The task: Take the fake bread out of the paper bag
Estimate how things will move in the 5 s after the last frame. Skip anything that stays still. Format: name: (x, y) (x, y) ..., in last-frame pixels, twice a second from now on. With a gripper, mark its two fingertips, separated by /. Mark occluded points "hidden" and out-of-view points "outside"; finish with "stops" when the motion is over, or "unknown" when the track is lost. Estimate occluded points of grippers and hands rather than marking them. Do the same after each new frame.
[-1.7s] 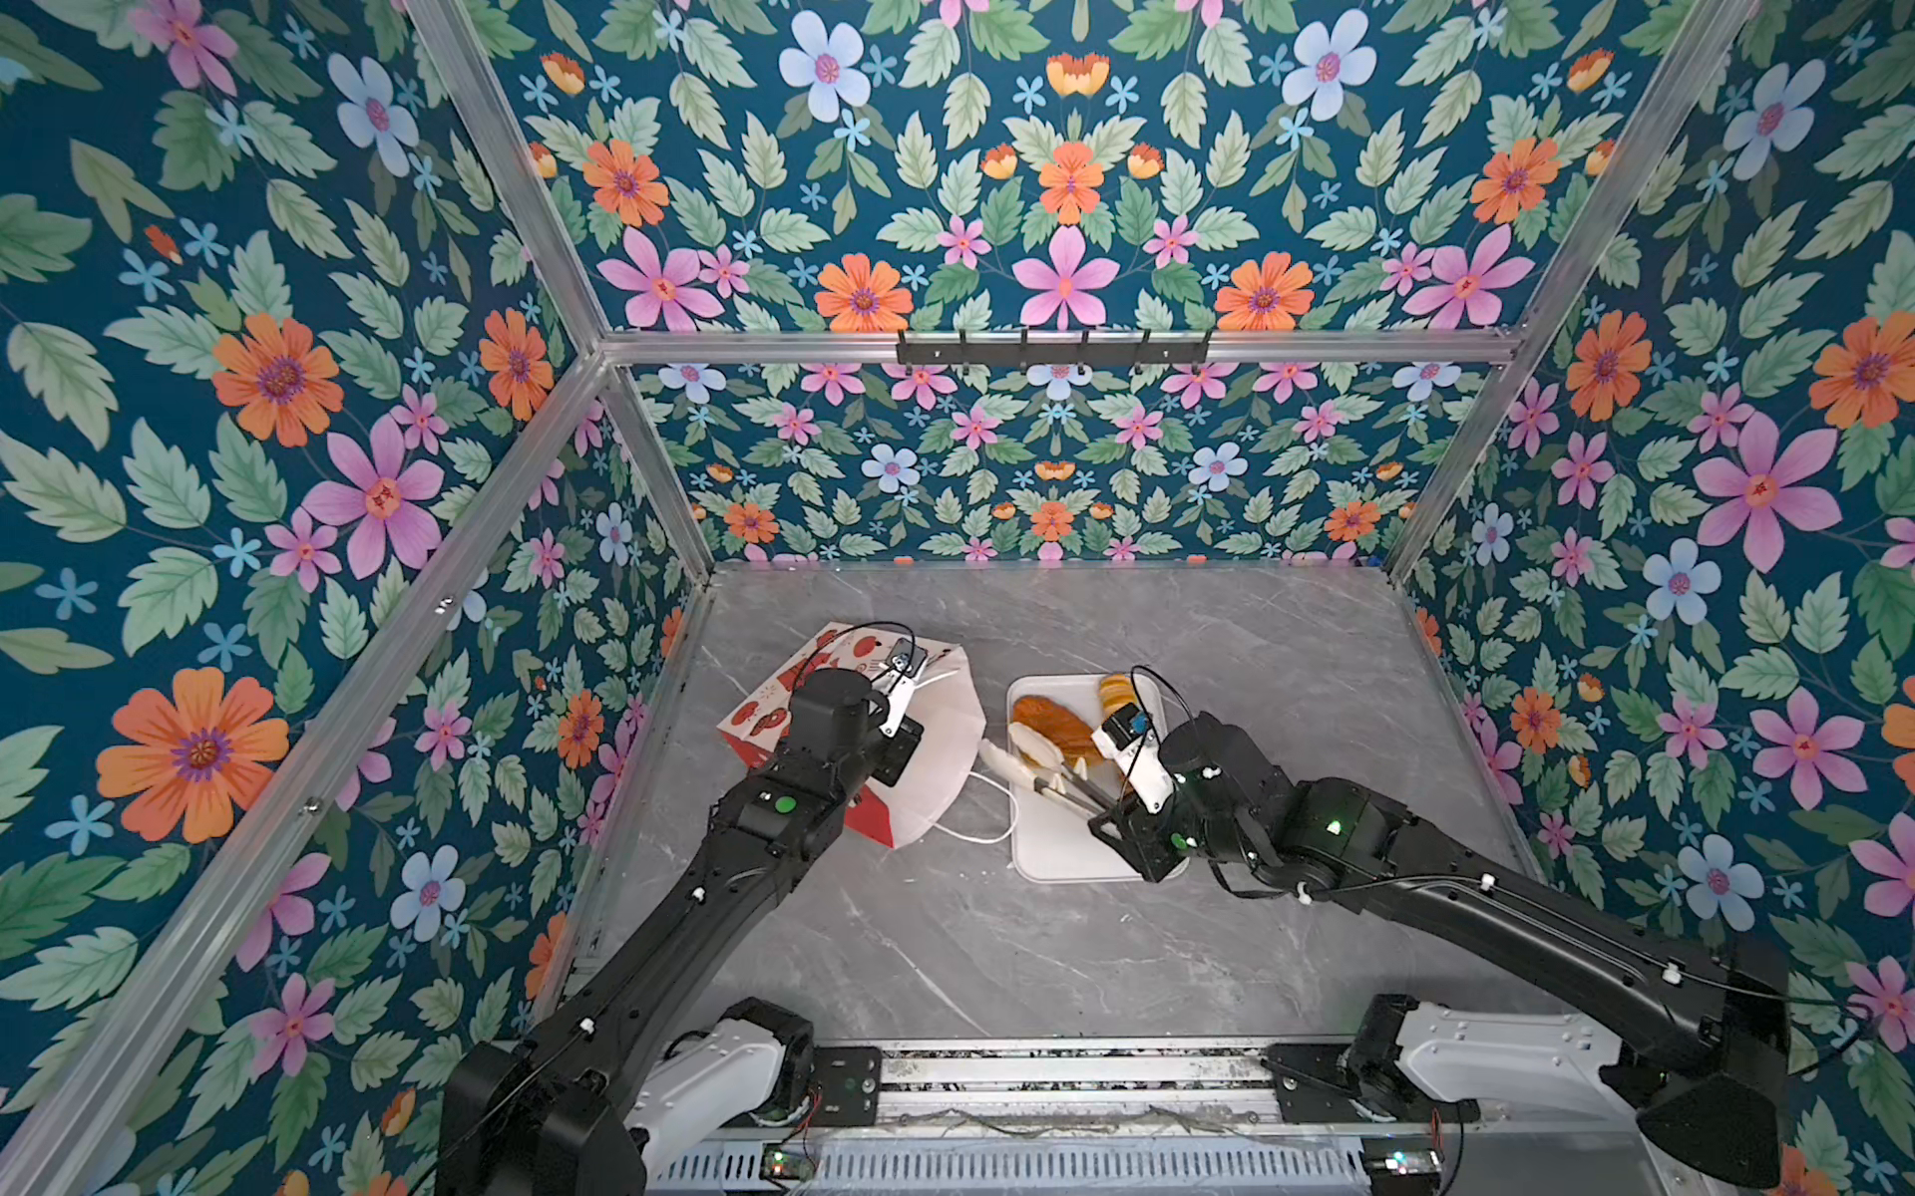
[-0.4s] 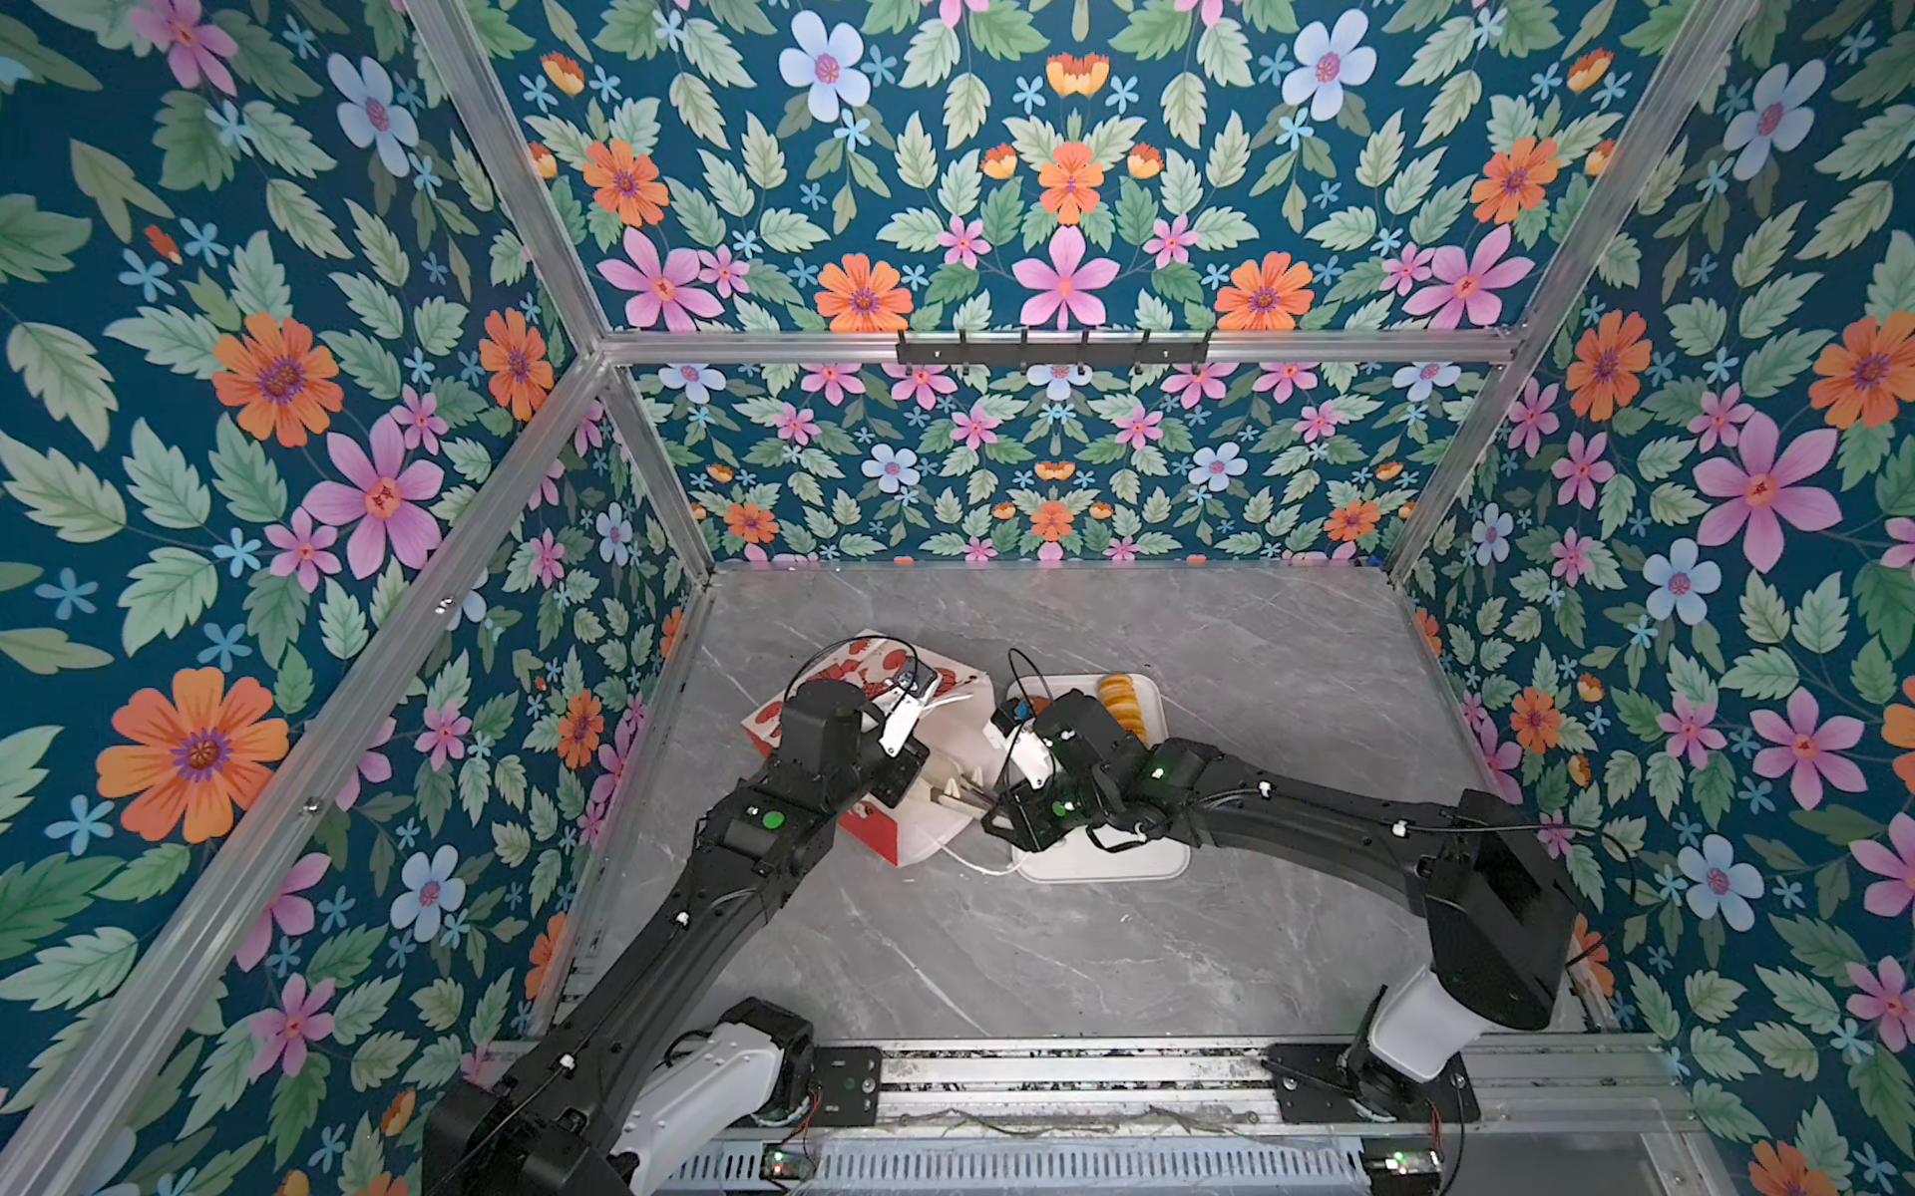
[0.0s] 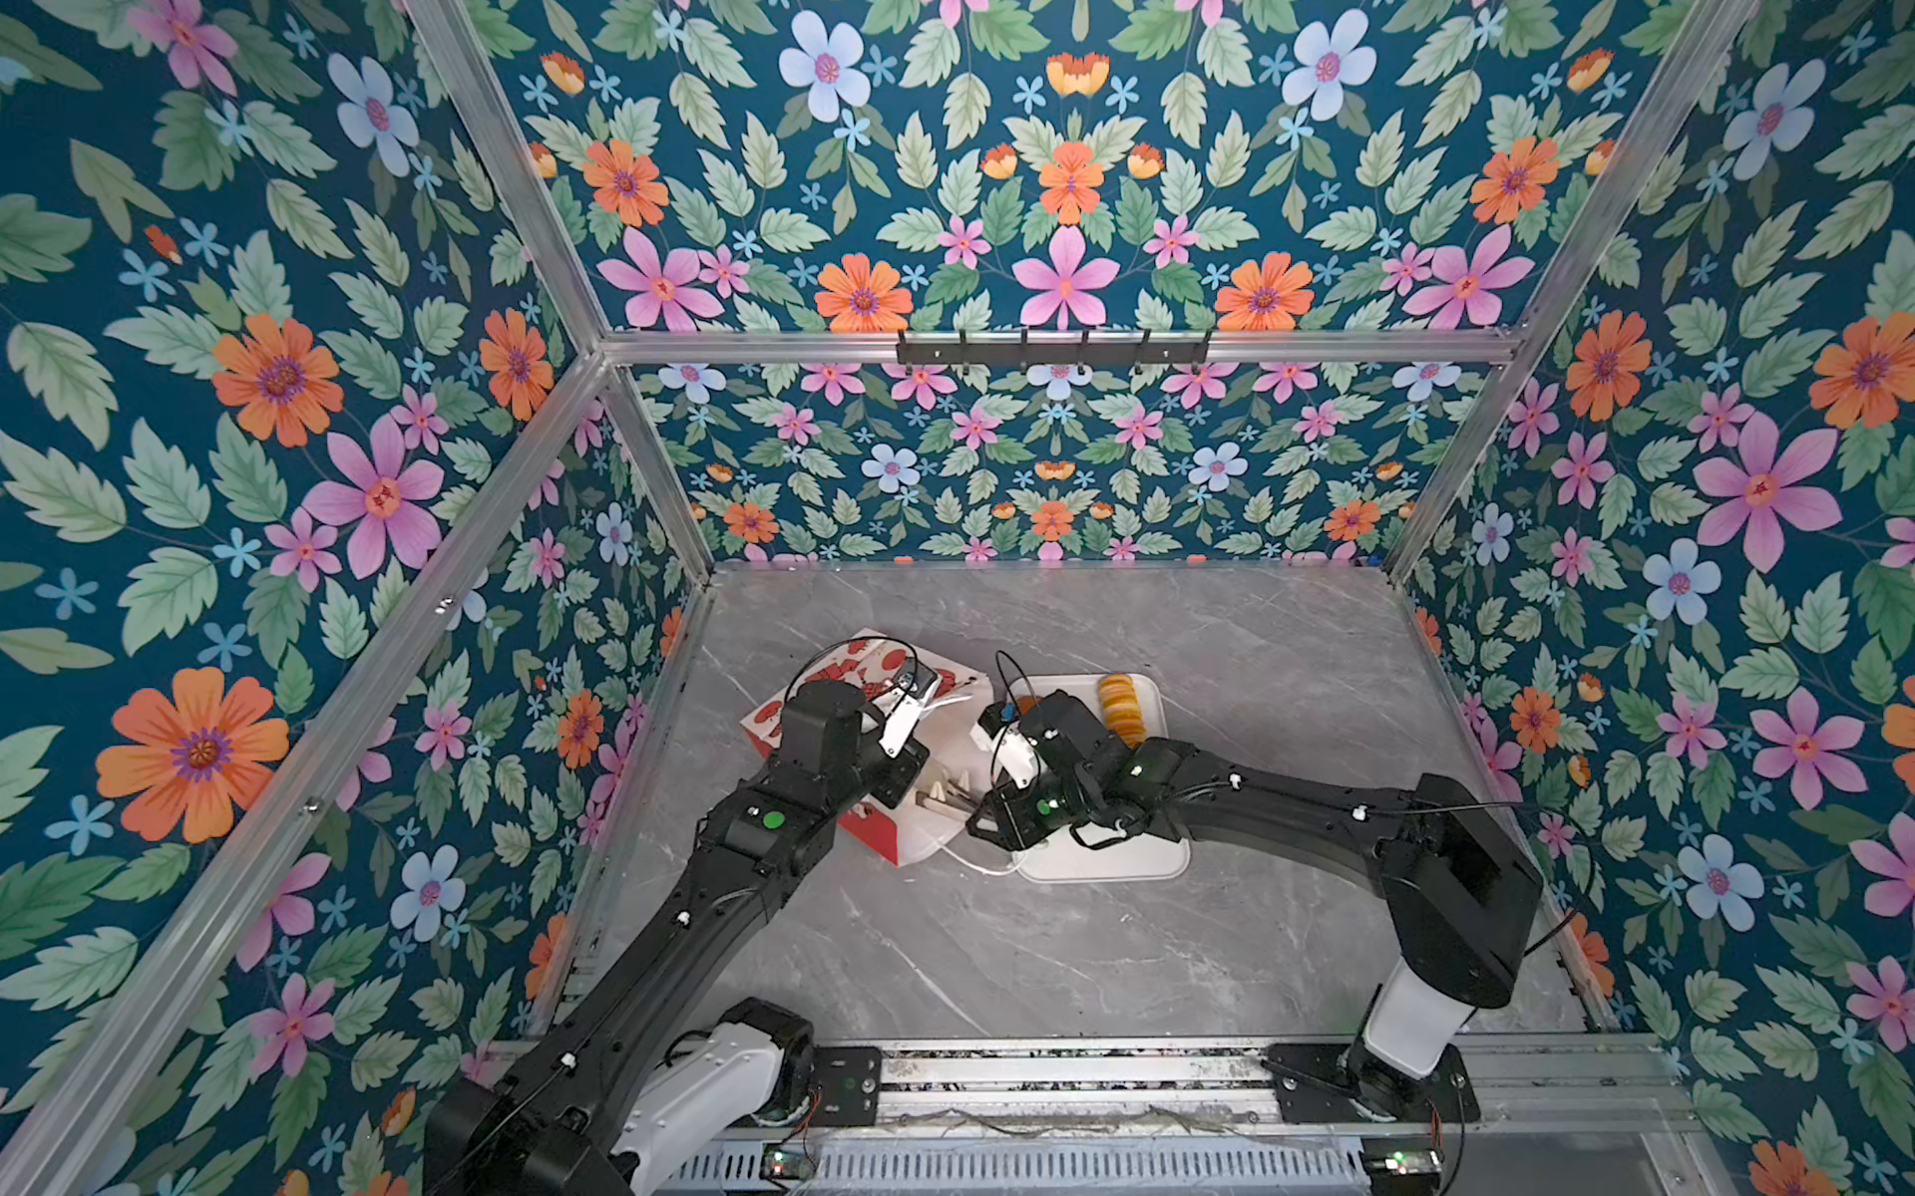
braided yellow bread: hidden hidden hidden hidden hidden (948, 762) (991, 749) (1057, 762) (1063, 780) (1069, 798) (1076, 813)
white-tipped tongs: (952, 798) (937, 795) (926, 793) (932, 793) (964, 788) (1014, 788) (1086, 792) (1146, 809) (1149, 817) stops
robot's right gripper: (970, 825)/(992, 813) (953, 821)/(975, 809) (949, 823)/(968, 813) (957, 823)/(972, 814) (995, 822)/(1010, 812) (1044, 833)/(1059, 822) (1125, 844)/(1140, 834) (1185, 875)/(1201, 867) (1186, 911)/(1204, 905) (1181, 904)/(1203, 897) (1183, 889)/(1208, 878)

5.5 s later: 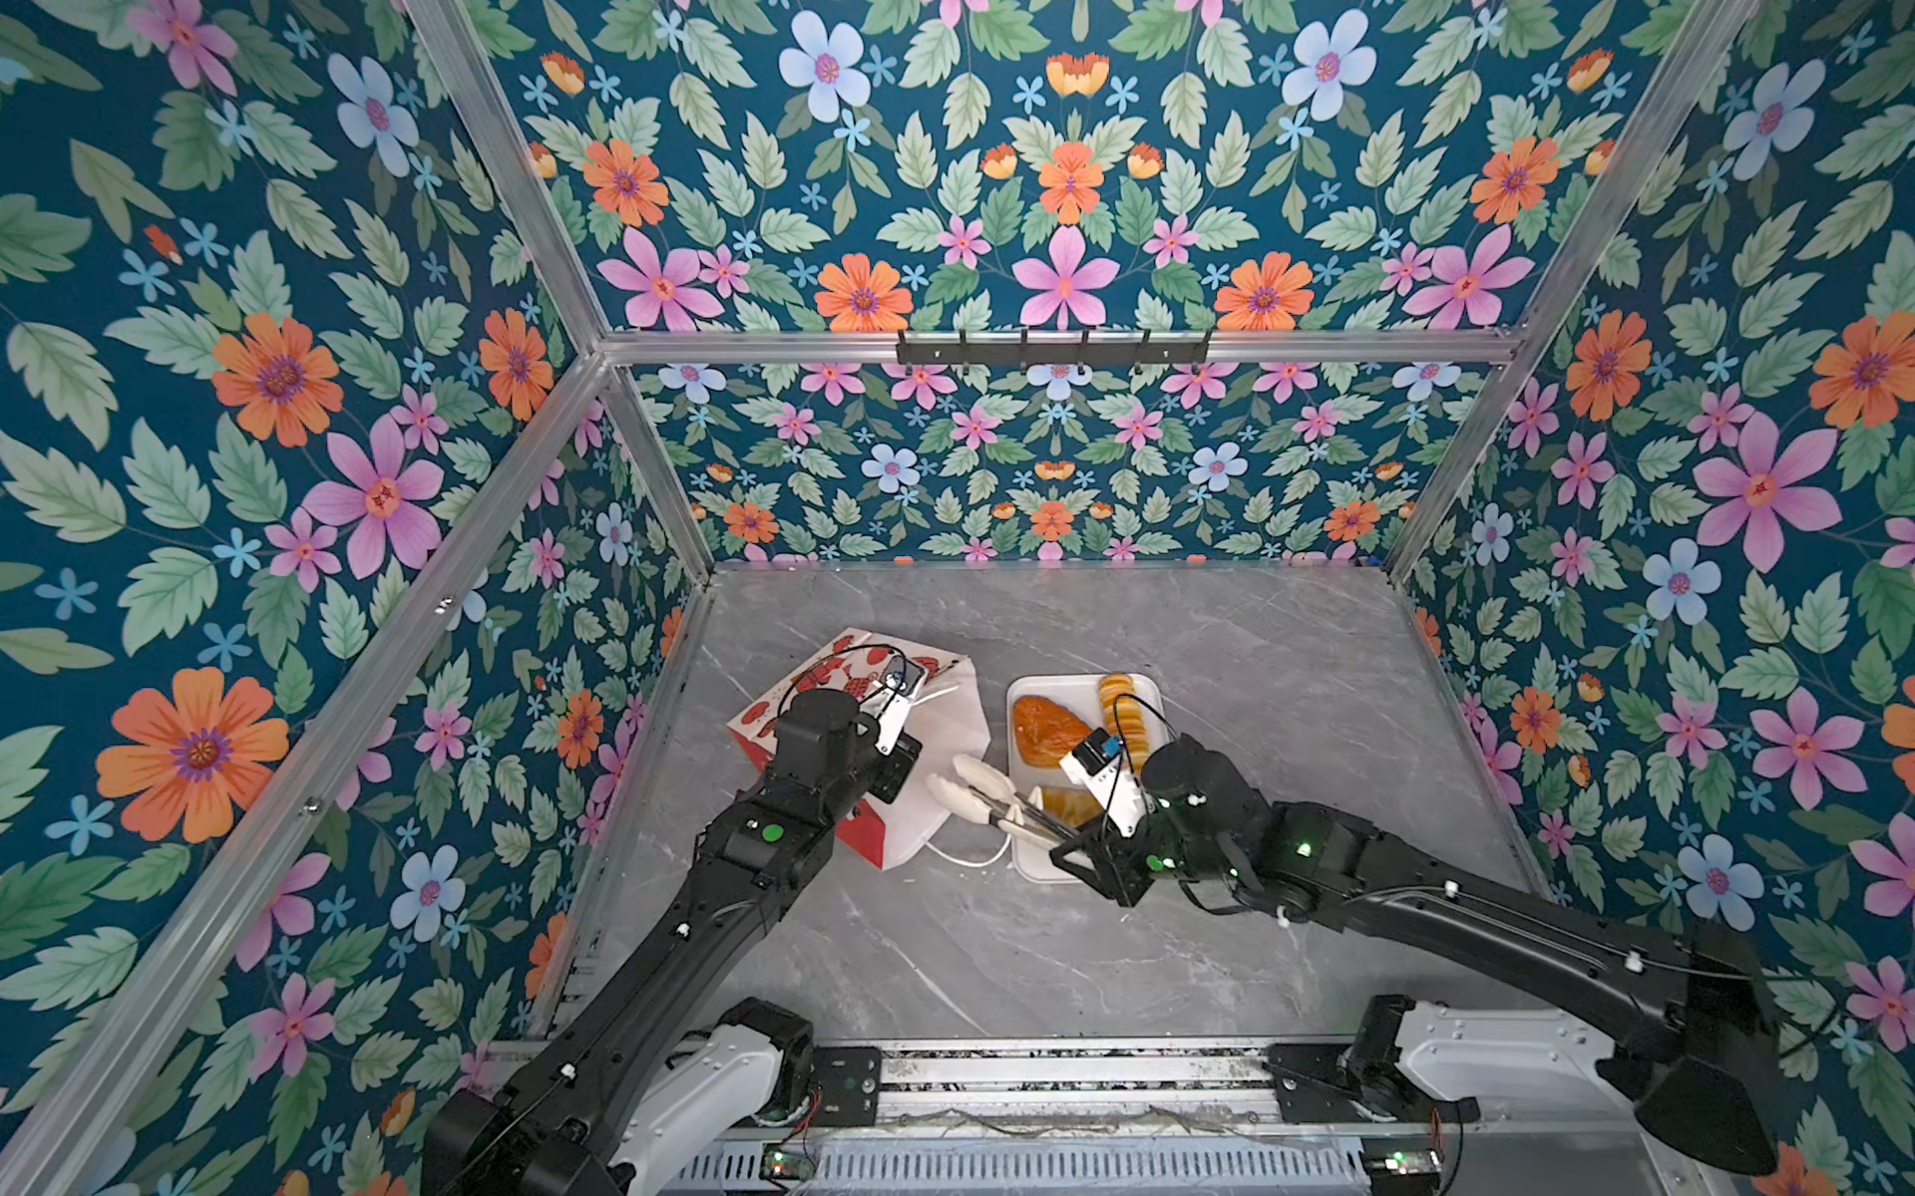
white-tipped tongs: (1005, 807) (961, 789) (928, 766) (913, 752) (907, 748) (910, 752) (903, 747) (898, 747) (904, 747) (937, 753) (978, 756)
robot's right gripper: (1052, 854)/(1070, 837) (995, 816)/(1014, 805) (959, 788)/(982, 781) (947, 778)/(970, 772) (941, 773)/(964, 768) (944, 787)/(969, 782) (938, 777)/(963, 774) (932, 774)/(952, 772) (941, 773)/(958, 771) (970, 786)/(988, 781) (1010, 786)/(1027, 780)

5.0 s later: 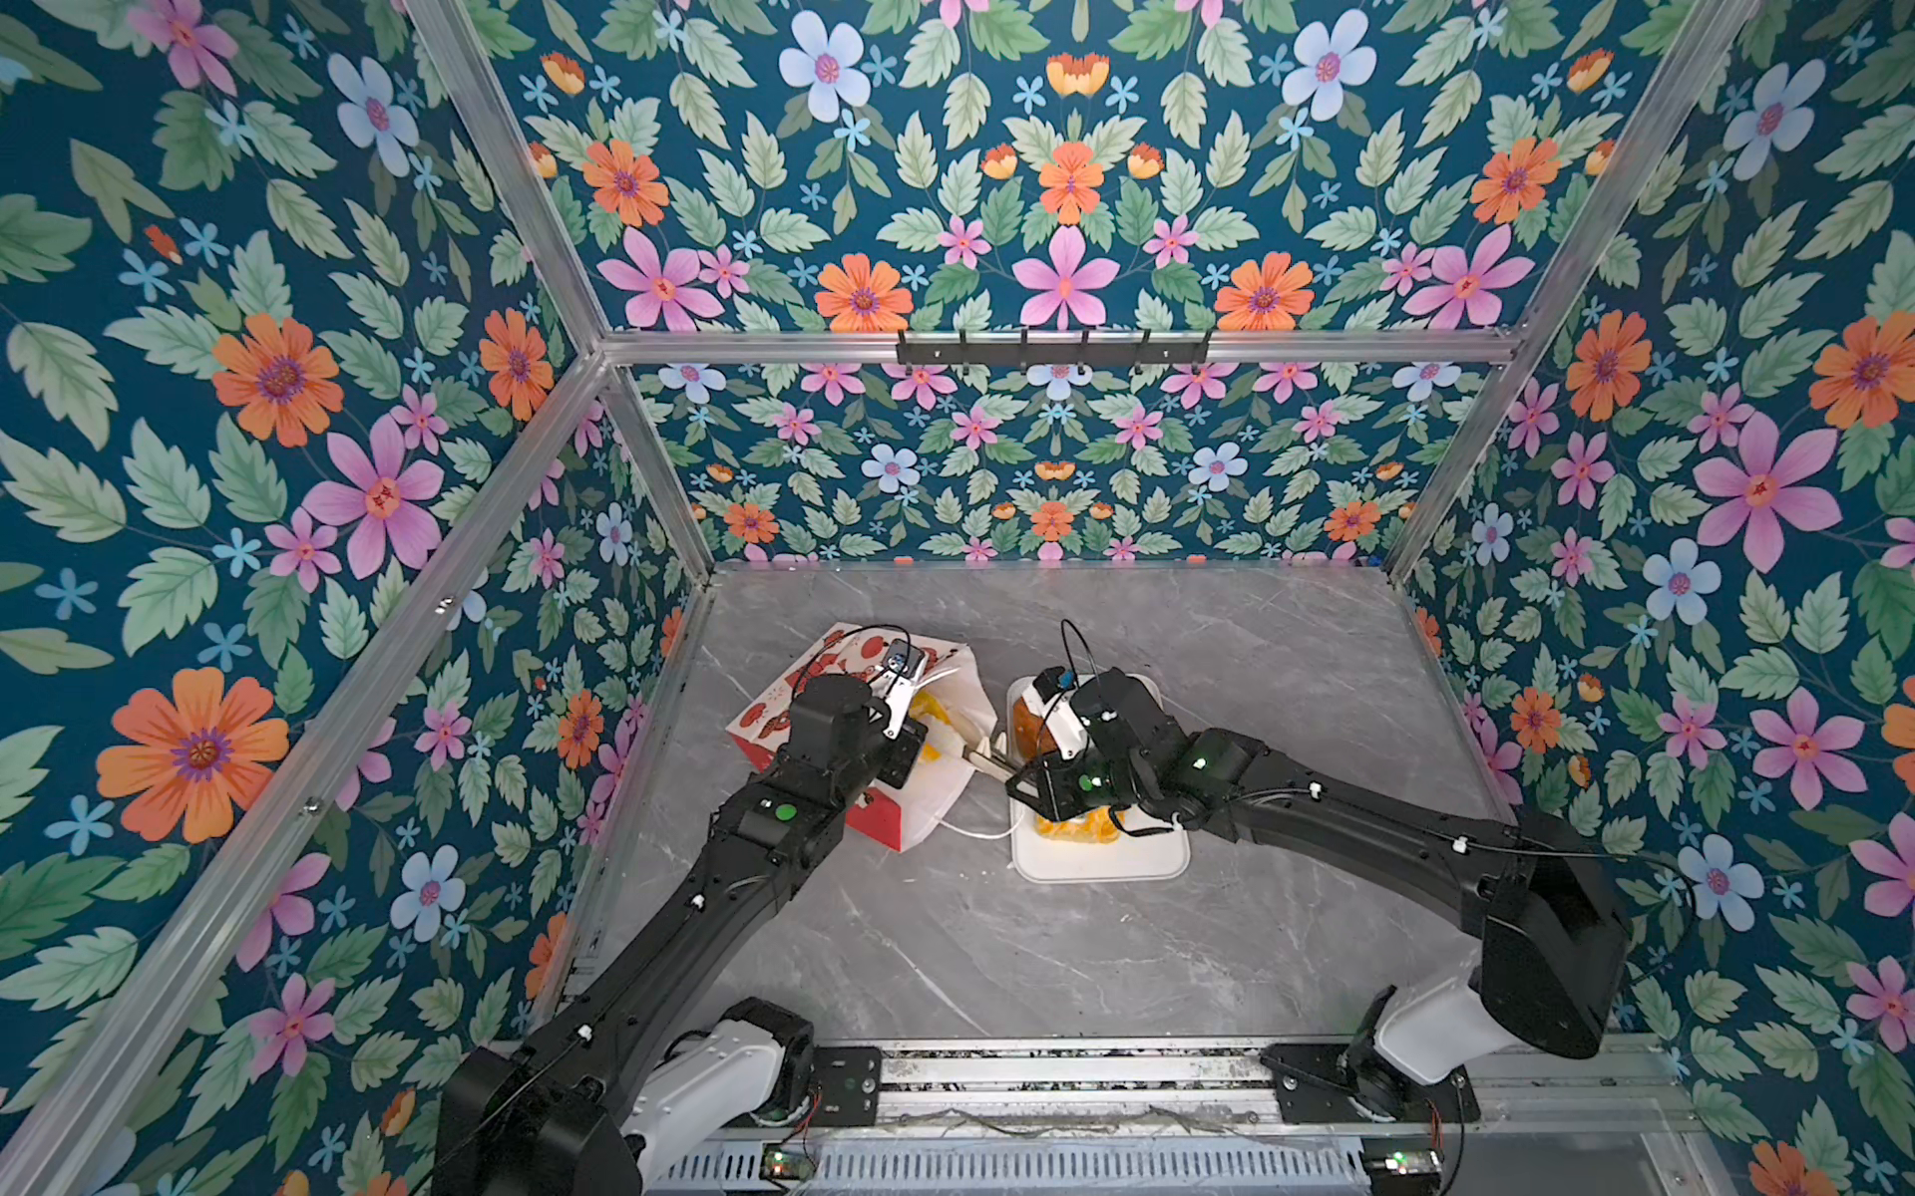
ring-shaped yellow bread: (916, 727) (948, 733) (1058, 741) (1136, 741) (1143, 740) (1131, 746) (1116, 752) (1101, 758) (1091, 762) (1108, 755) (1106, 756)
white-tipped tongs: (978, 756) (1020, 768) (1121, 783) (1185, 782) (1182, 775) (1155, 780) (1137, 785) (1122, 791) (1114, 795) (1139, 783) (1153, 785)
robot's right gripper: (1010, 786)/(1027, 780) (1066, 809)/(1082, 801) (1164, 833)/(1182, 823) (1215, 827)/(1237, 817) (1209, 811)/(1229, 798) (1182, 814)/(1199, 799) (1168, 823)/(1184, 807) (1155, 840)/(1174, 823) (1144, 854)/(1170, 831) (1172, 828)/(1201, 809) (1196, 844)/(1225, 834)

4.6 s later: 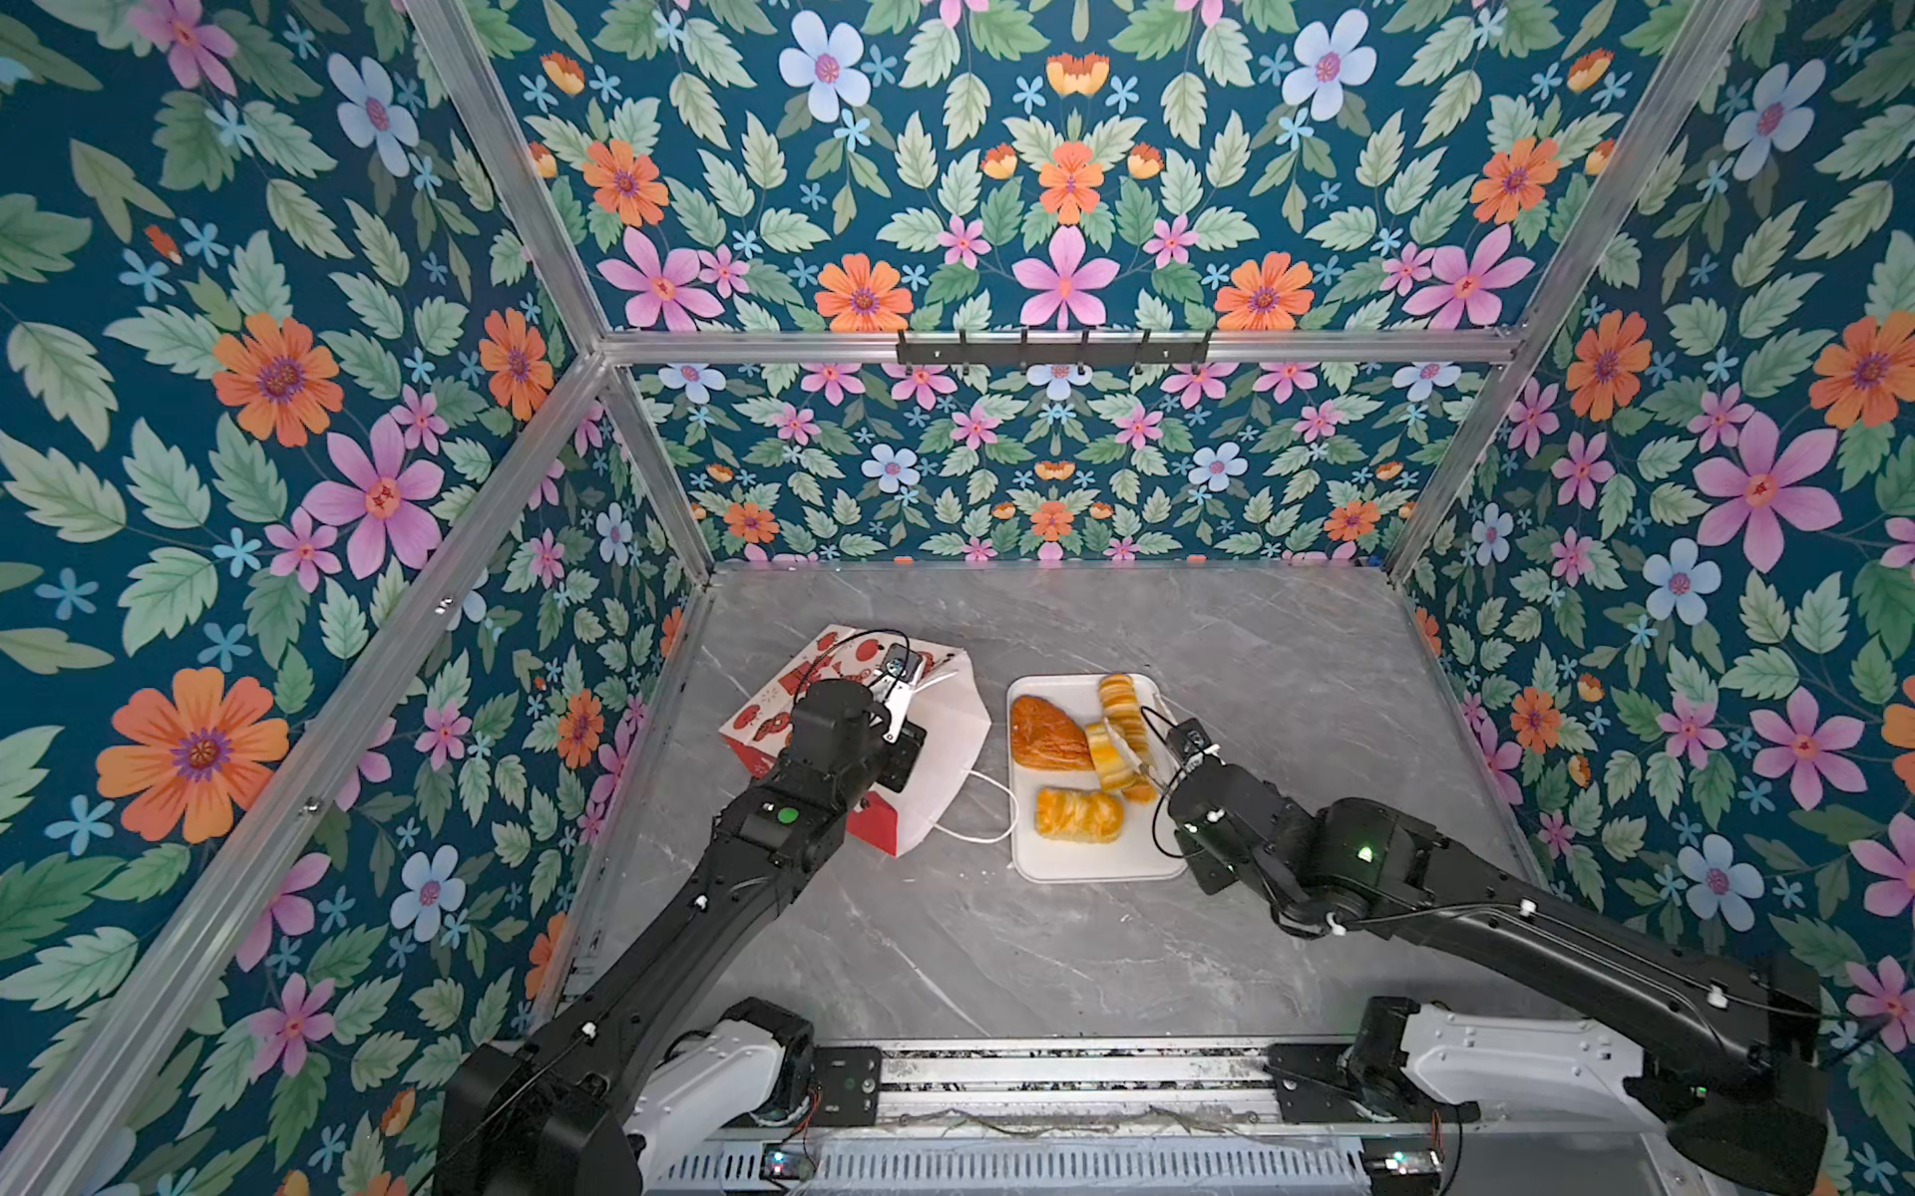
white-tipped tongs: (1146, 780) (1155, 786) (1131, 789) (1128, 786) (1128, 774) (1046, 774) (965, 774) (927, 774) (895, 765) (908, 779) (921, 792)
robot's left gripper: (904, 705)/(904, 705) (905, 706)/(905, 706) (905, 706)/(905, 706) (905, 706)/(905, 706) (905, 706)/(905, 706) (906, 705)/(906, 705) (919, 720)/(919, 720) (923, 712)/(923, 712) (931, 718)/(931, 718) (930, 731)/(930, 731) (930, 735)/(930, 735)
robot's right gripper: (1185, 822)/(1216, 805) (1187, 848)/(1216, 837) (1163, 850)/(1193, 838) (1161, 843)/(1191, 830) (1159, 832)/(1189, 818) (1065, 851)/(1083, 830) (980, 813)/(999, 794) (951, 809)/(974, 790) (925, 799)/(952, 781) (950, 826)/(977, 804) (953, 838)/(983, 806)

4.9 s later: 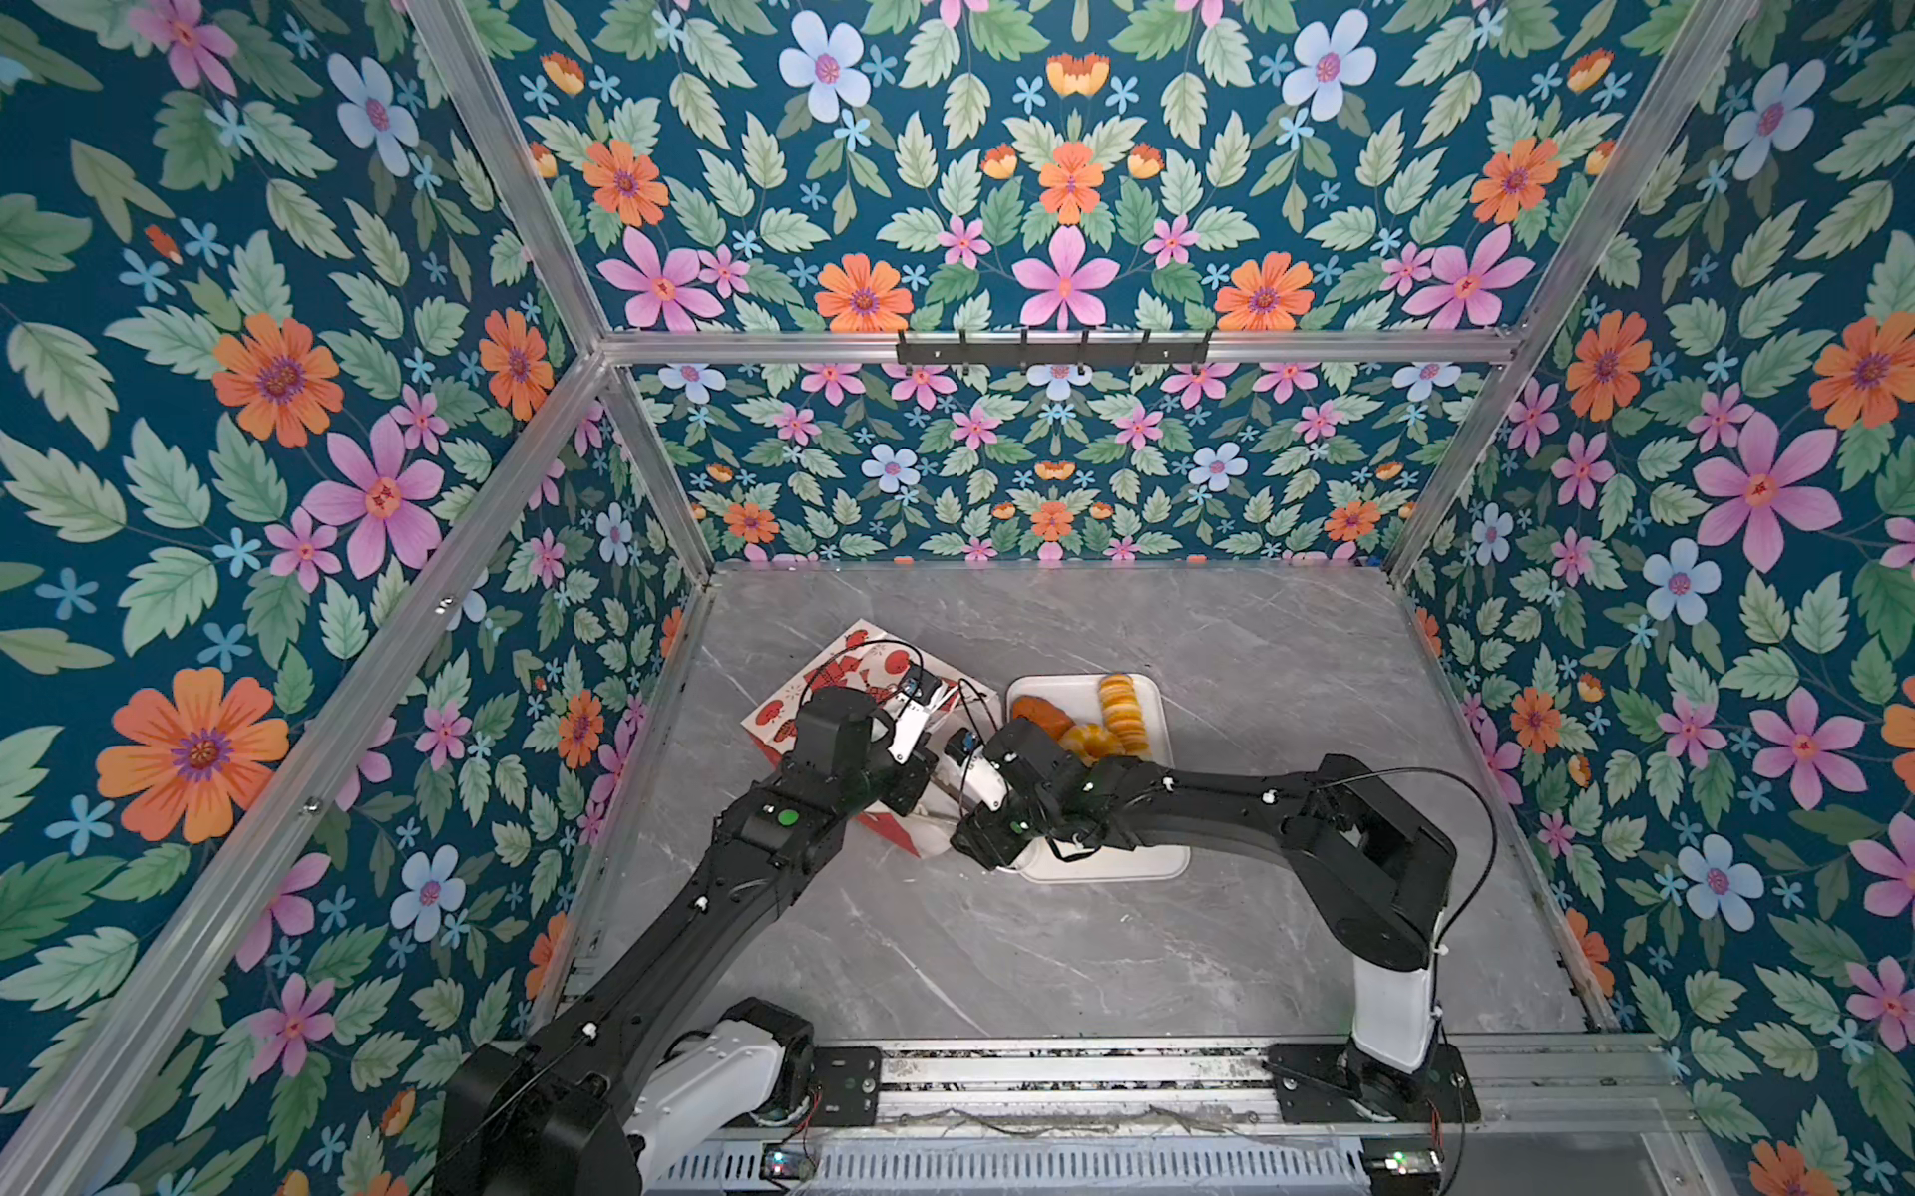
white-tipped tongs: (922, 792) (918, 788) (915, 784) (913, 779) (917, 768) (907, 777) (900, 773) (889, 759) (892, 752) stops
robot's right gripper: (956, 841)/(987, 810) (947, 836)/(977, 804) (949, 830)/(965, 813) (954, 819)/(964, 808) (957, 801)/(969, 792) (947, 818)/(962, 811) (946, 821)/(962, 815) (925, 810)/(947, 802) (924, 803)/(947, 795) stops

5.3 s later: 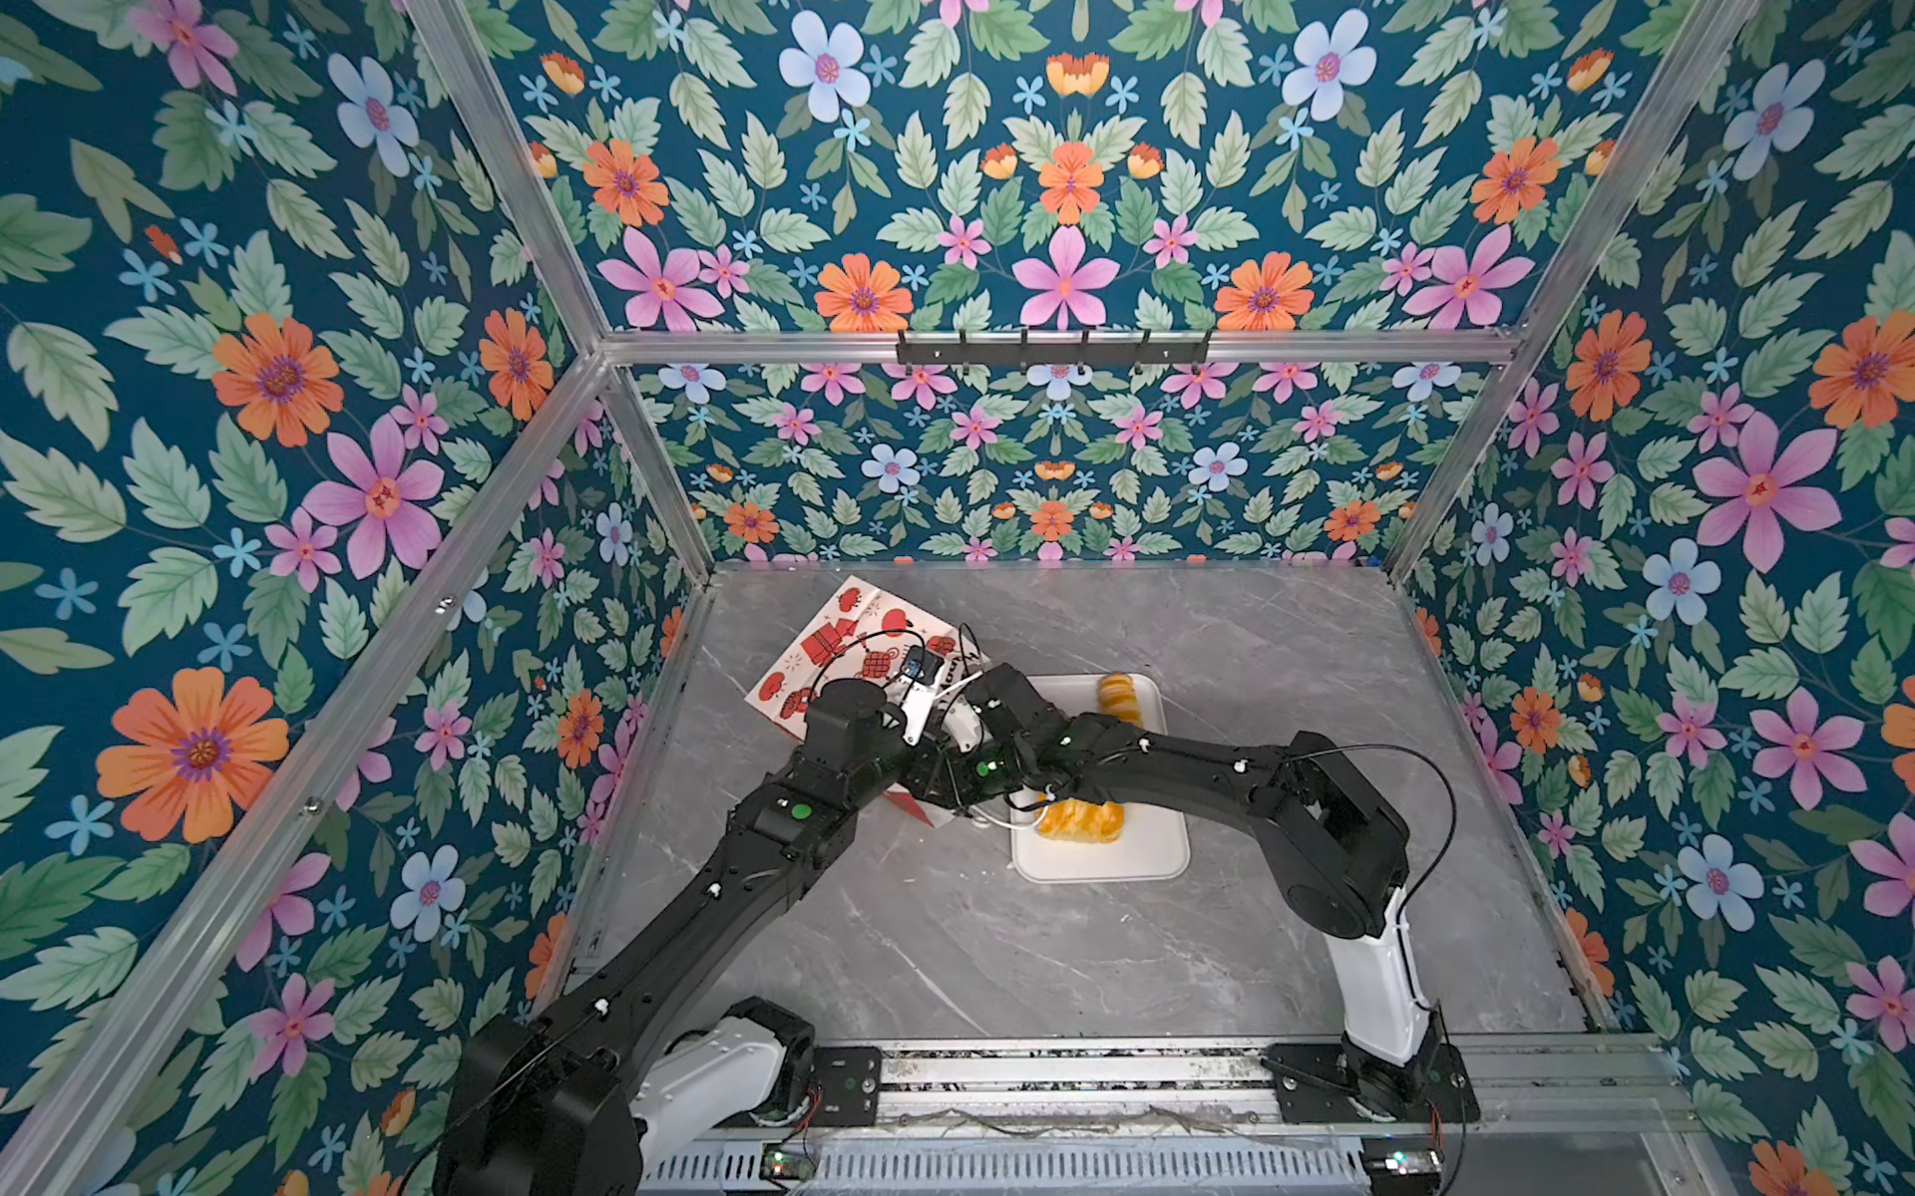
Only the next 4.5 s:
red and white paper bag: (868, 697) (886, 727) (892, 736) (897, 736) (893, 733) (900, 721) (911, 719) (920, 731) stops
white-tipped tongs: (883, 736) (910, 750) (939, 762) (947, 760) (941, 757) (936, 748) (958, 742) (997, 743) (994, 750) (973, 763)
robot's left gripper: (948, 716)/(948, 716) (948, 722)/(948, 722) (947, 716)/(947, 716) (937, 700)/(937, 700) (917, 688)/(917, 688) (959, 662)/(959, 662) (982, 644)/(982, 644) (955, 664)/(955, 664) (954, 649)/(954, 649) (959, 678)/(959, 678)
robot's right gripper: (913, 787)/(928, 783) (937, 783)/(949, 779) (969, 795)/(982, 791) (973, 782)/(985, 777) (969, 782)/(981, 777) (951, 779)/(962, 777) (973, 778)/(985, 777) (1024, 766)/(1038, 762) (1003, 783)/(1016, 778) (1002, 789)/(1015, 783)

